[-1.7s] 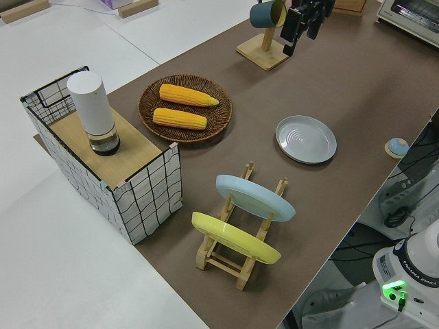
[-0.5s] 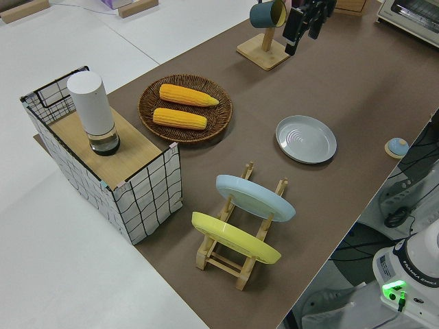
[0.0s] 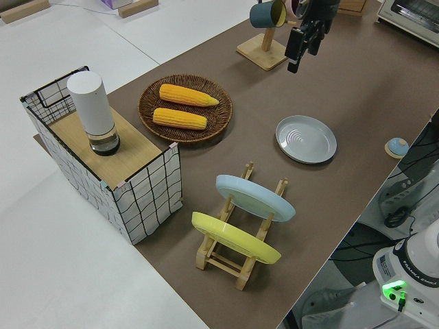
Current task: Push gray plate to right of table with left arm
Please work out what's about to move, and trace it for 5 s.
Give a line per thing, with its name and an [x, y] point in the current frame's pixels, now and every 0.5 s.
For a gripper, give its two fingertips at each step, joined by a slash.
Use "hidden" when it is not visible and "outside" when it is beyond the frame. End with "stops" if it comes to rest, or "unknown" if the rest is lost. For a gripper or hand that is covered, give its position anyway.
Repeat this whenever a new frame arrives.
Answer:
gray plate: [306, 139] [306, 139] [306, 139] [306, 139] [306, 139] [306, 139] [306, 139] [307, 138] [308, 137] [310, 135] [311, 132]
black robot gripper: [292, 71]/[312, 54] [294, 92]/[314, 74] [296, 112]/[315, 94] [296, 131]/[315, 112] [292, 144]/[311, 125] [290, 149]/[309, 130] [289, 154]/[307, 135] [288, 158]/[306, 139] [288, 157]/[307, 139] [290, 156]/[308, 138] [292, 154]/[310, 136]

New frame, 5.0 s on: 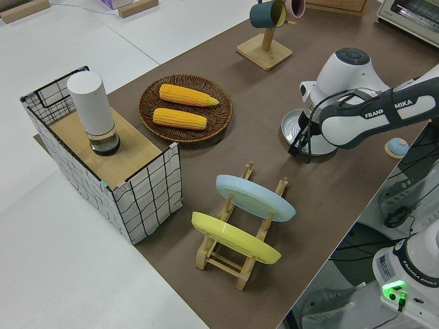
gray plate: [311, 132] [314, 128] [321, 121] [328, 114] [337, 103] [345, 91] [353, 80] [361, 77] [366, 75] [364, 76] [358, 77]
black robot gripper: [292, 154]/[310, 136] [297, 150]/[315, 132] [303, 146]/[320, 127] [309, 141]/[325, 122] [319, 130]/[335, 112] [330, 118]/[345, 100] [341, 106]/[355, 88] [349, 103]/[363, 86] [354, 101]/[367, 84] [348, 100]/[362, 83] [333, 97]/[349, 80]

